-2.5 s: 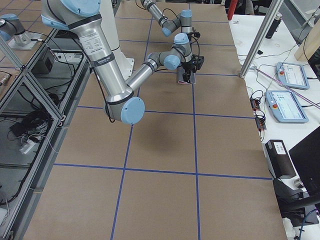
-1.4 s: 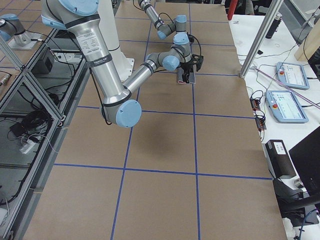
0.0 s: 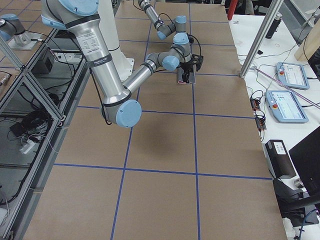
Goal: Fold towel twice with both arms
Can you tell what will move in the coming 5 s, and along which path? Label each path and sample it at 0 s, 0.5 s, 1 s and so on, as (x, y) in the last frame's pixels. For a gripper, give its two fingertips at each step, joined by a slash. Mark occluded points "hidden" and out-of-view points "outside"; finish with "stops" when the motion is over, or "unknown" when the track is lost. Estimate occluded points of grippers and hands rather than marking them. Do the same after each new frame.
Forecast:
grey and pink towel: (186, 74) (186, 74) (186, 74) (183, 74) (178, 75) (172, 76) (170, 77) (169, 77) stops
robot's left gripper: (180, 61)/(181, 62) (180, 62)/(180, 62) (180, 61)/(180, 61) (175, 62)/(175, 63) (166, 66)/(166, 66) (160, 69)/(160, 69) (155, 73)/(155, 73) (154, 76)/(154, 76) (154, 73)/(155, 75) (155, 68)/(157, 70) (162, 63)/(164, 64)
robot's right gripper: (192, 73)/(188, 83) (192, 73)/(188, 83) (191, 73)/(188, 83) (191, 73)/(188, 83) (191, 73)/(188, 83) (191, 72)/(188, 82) (191, 72)/(188, 82) (191, 72)/(188, 82) (191, 72)/(188, 82) (191, 72)/(187, 82) (182, 71)/(176, 81)

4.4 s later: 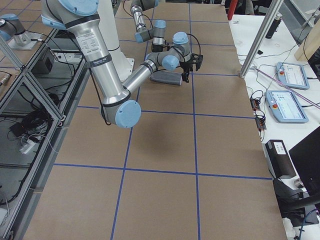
robot's left gripper: (155, 69)/(156, 70) (161, 64)/(163, 65) (164, 59)/(167, 61) stops
robot's right gripper: (191, 72)/(187, 82) (184, 71)/(179, 81) (172, 70)/(165, 79) (162, 69)/(155, 78) (156, 71)/(148, 79) (154, 73)/(147, 80) (153, 75)/(147, 81) (152, 75)/(147, 79) (151, 76)/(147, 79) (151, 76)/(151, 77) (156, 76)/(155, 76)

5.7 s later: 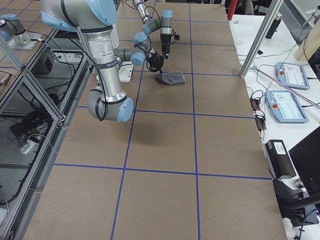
grey and pink towel: (171, 78) (173, 78) (175, 78) (177, 78) (179, 78) (181, 78) stops
robot's left gripper: (164, 57)/(166, 59) (164, 57)/(166, 59) (164, 57)/(166, 59) (164, 57)/(166, 59) (164, 57)/(166, 59) (164, 57)/(166, 59) (164, 57)/(166, 59) (164, 57)/(167, 59) (170, 53)/(172, 55) (178, 41)/(179, 44) (183, 23)/(182, 28)
robot's right gripper: (162, 73)/(162, 73) (167, 72)/(166, 72) (173, 70)/(173, 70) (178, 69)/(178, 69) (184, 68)/(184, 68) (187, 68)/(187, 68) (191, 68)/(190, 68) (198, 60)/(190, 67) (196, 65)/(189, 73) (194, 79)/(191, 88) (194, 100)/(196, 110)

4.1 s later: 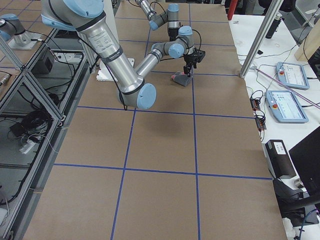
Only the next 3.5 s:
robot's left gripper: (172, 51)/(175, 52) (179, 36)/(179, 40) (185, 18)/(182, 23) (186, 4)/(183, 8) outside outside outside outside
robot's right gripper: (195, 69)/(189, 77) (194, 84)/(192, 93) (194, 107)/(196, 118) (184, 138)/(189, 153) (171, 158)/(174, 176) (172, 158)/(173, 176) stops

